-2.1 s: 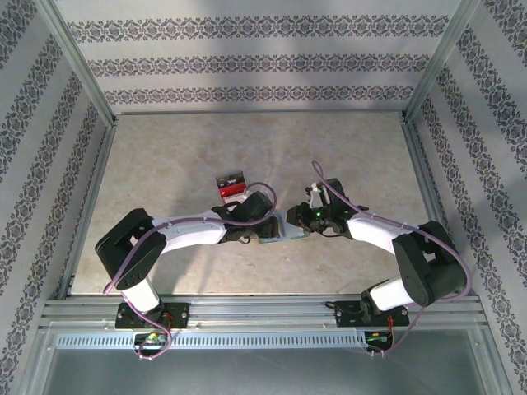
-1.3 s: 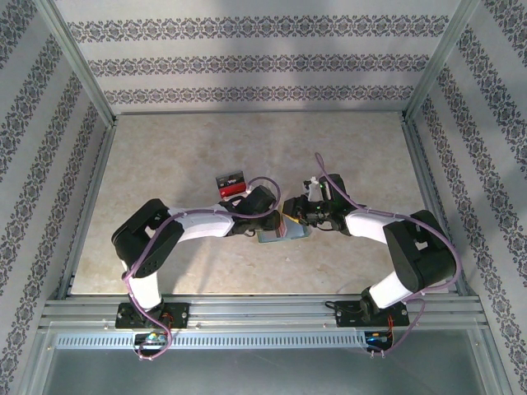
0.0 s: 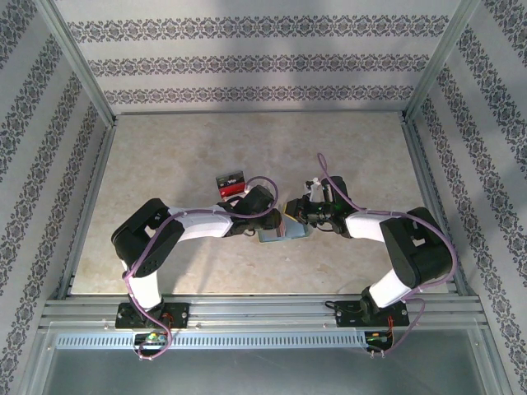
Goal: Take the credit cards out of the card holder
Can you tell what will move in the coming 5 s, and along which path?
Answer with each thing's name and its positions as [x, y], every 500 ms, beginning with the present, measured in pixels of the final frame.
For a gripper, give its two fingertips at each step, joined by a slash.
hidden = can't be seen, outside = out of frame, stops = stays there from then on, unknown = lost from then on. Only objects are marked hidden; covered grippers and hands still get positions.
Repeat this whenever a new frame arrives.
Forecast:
teal card holder: [282, 227] [283, 226] [277, 228] stops
robot's left gripper: [266, 220]/[276, 219] [266, 220]/[276, 219] [261, 221]/[271, 220] [246, 215]/[263, 213] [251, 216]/[263, 214] [264, 226]/[274, 224] [269, 225]/[279, 222] [270, 224]/[277, 222] [272, 225]/[278, 223] [272, 224]/[275, 223] [273, 223]/[273, 223]
robot's right gripper: [282, 210]/[283, 211] [282, 212]/[285, 214] [286, 216]/[289, 217] [286, 221]/[289, 222] stops

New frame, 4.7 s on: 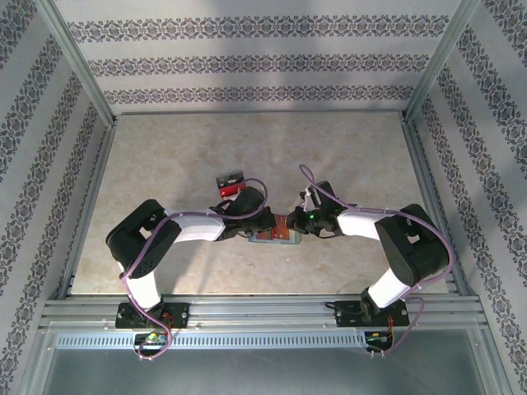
red credit card: [281, 227] [279, 225] [264, 213] [249, 200] [235, 187] stops
robot's left gripper: [273, 223]/[274, 223] [272, 221]/[272, 221] [266, 221]/[266, 221] [259, 200]/[259, 200] [243, 176]/[243, 176] [234, 181]/[234, 181] [235, 184]/[235, 184] [234, 178]/[238, 187] [208, 167]/[221, 174] [199, 178]/[214, 180] [200, 179]/[216, 180]
robot's right gripper: [287, 225]/[288, 225] [289, 224]/[290, 224] [291, 225]/[292, 225] [295, 221]/[302, 224] [301, 213]/[316, 217] [306, 214]/[322, 218] [306, 213]/[323, 217] [289, 216]/[308, 216] [255, 229]/[274, 225] stops

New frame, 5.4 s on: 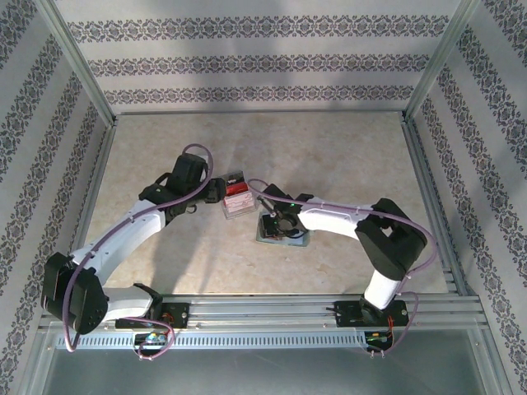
red credit card: [273, 228] [275, 227] [277, 228] [278, 229] [279, 229] [281, 228] stops
robot's left gripper: [208, 187]/[222, 187] [240, 201]/[250, 202] [256, 222]/[258, 222] [269, 225]/[280, 226] [270, 228]/[285, 229] [276, 228]/[288, 229] [282, 227]/[292, 228] [287, 223]/[296, 224] [288, 223]/[295, 223] [284, 223]/[297, 221] [283, 228]/[294, 225]
robot's right gripper: [266, 231]/[279, 230] [274, 228]/[283, 230] [279, 226]/[288, 229] [309, 234]/[314, 235] [311, 239]/[316, 240] [311, 239]/[316, 241] [311, 239]/[316, 240] [313, 231]/[317, 232] [299, 229]/[302, 230] [299, 228]/[311, 232] [301, 233]/[315, 235]

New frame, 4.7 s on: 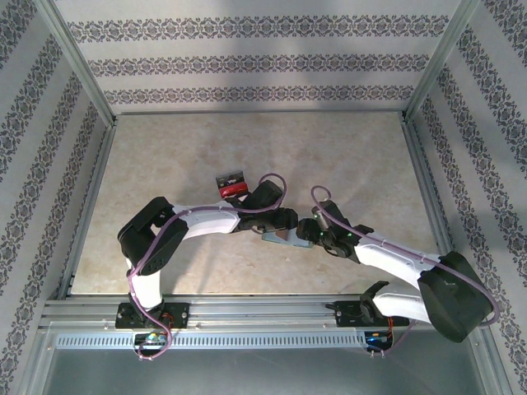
robot's left gripper: [282, 225]/[295, 223] [283, 218]/[298, 213] [288, 209]/[302, 204] [289, 210]/[302, 204] [289, 211]/[302, 205] [288, 211]/[302, 205] [288, 210]/[302, 205] [288, 210]/[302, 205] [288, 210]/[302, 205] [286, 209]/[301, 203] [265, 197]/[283, 193]
robot's right gripper: [299, 229]/[316, 234] [294, 229]/[305, 230] [287, 232]/[301, 232] [285, 228]/[294, 228] [285, 230]/[292, 230] [287, 229]/[292, 229] [285, 230]/[294, 230] [283, 229]/[293, 229] [285, 229]/[292, 230] [290, 231]/[295, 232] [297, 230]/[301, 231]

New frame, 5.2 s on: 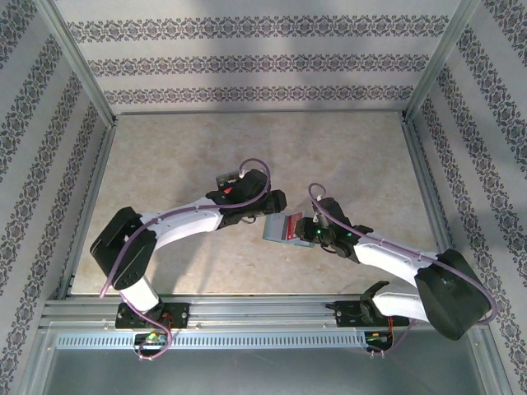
red credit card: [293, 226] [292, 227] [290, 225] [293, 227] [291, 226] [291, 226] [290, 224] [284, 218] [266, 199] [242, 182] [235, 186]
robot's left gripper: [265, 204]/[282, 201] [275, 219]/[290, 216] [279, 224]/[295, 218] [279, 225]/[294, 220] [284, 225]/[296, 220] [287, 222]/[292, 221] [287, 221]/[287, 221] [282, 217]/[282, 217] [271, 194]/[271, 194] [231, 176]/[231, 176] [232, 189]/[232, 189]
robot's right gripper: [298, 227]/[302, 228] [298, 229]/[300, 229] [295, 227]/[299, 228] [301, 230]/[303, 231] [298, 228]/[300, 229] [297, 228]/[300, 229] [298, 229]/[301, 229] [301, 229]/[304, 230] [305, 232]/[310, 233] [307, 229]/[314, 231] [311, 225]/[320, 227]

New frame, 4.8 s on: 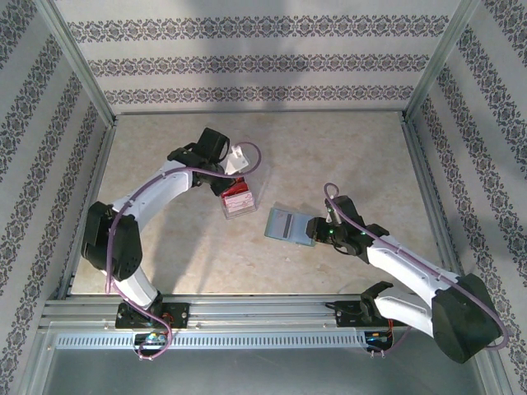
teal card holder: [291, 226] [291, 226] [291, 226] [291, 226] [292, 227] [292, 227] [295, 227] [308, 229] [312, 231] stops
robot's left gripper: [230, 181]/[230, 181] [234, 186]/[234, 186] [236, 184]/[238, 189] [224, 173]/[234, 186] [209, 166]/[229, 174] [214, 166]/[234, 170] [227, 172]/[247, 176] [229, 181]/[249, 184] [242, 189]/[262, 192] [263, 204]/[273, 206] [286, 218]/[293, 220]
robot's right gripper: [310, 228]/[317, 230] [312, 226]/[321, 228] [312, 225]/[321, 227] [284, 225]/[295, 225] [268, 230]/[289, 228] [270, 231]/[287, 230] [275, 229]/[287, 229] [292, 227]/[305, 229] [301, 230]/[309, 233] [309, 223]/[315, 226] [332, 245]/[339, 248]

